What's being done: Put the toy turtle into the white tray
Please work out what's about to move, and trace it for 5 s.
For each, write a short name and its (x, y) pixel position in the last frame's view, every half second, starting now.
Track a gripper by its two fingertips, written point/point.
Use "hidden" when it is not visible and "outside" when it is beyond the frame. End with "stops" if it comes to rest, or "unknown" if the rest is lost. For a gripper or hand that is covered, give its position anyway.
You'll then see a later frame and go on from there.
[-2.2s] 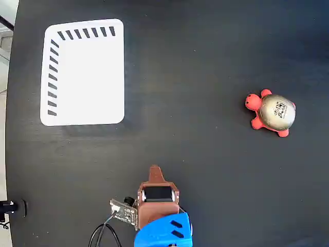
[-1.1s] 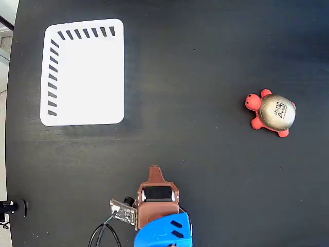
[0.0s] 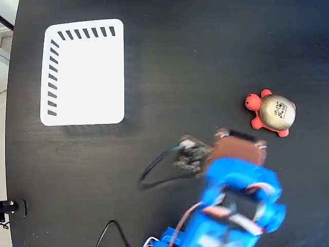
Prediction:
red toy turtle with gold shell: (272, 112) (272, 112) (272, 112) (272, 112) (272, 112) (272, 113) (271, 115) (273, 116) (277, 113) (245, 98) (158, 56)
brown gripper on blue arm: (238, 140)/(236, 144) (283, 124)/(281, 130) (290, 107)/(280, 130) (292, 95)/(277, 131) (289, 95)/(275, 132) (285, 96)/(273, 131) (281, 100)/(272, 130) (283, 103)/(275, 129) (288, 100)/(279, 127) (257, 82)/(248, 112) (164, 36)/(162, 69)

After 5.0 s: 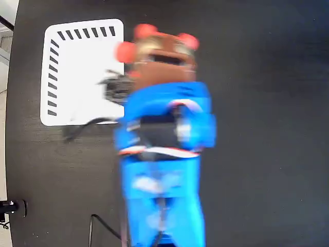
red toy turtle with gold shell: (158, 56) (72, 55) (67, 59) (73, 64) (83, 68) (93, 72) stops
brown gripper on blue arm: (164, 36)/(162, 69) (77, 32)/(79, 70) (71, 38)/(75, 74) (76, 44)/(80, 79) (80, 45)/(82, 81) (82, 46)/(84, 84) (76, 54)/(78, 83) (79, 66)/(81, 82) (110, 97)/(110, 103) (151, 143)/(151, 148) (151, 160)/(151, 164)

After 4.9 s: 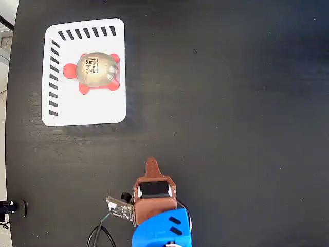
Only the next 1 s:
brown gripper on blue arm: (151, 158)/(151, 163) (152, 166)/(152, 170) (151, 168)/(151, 171)

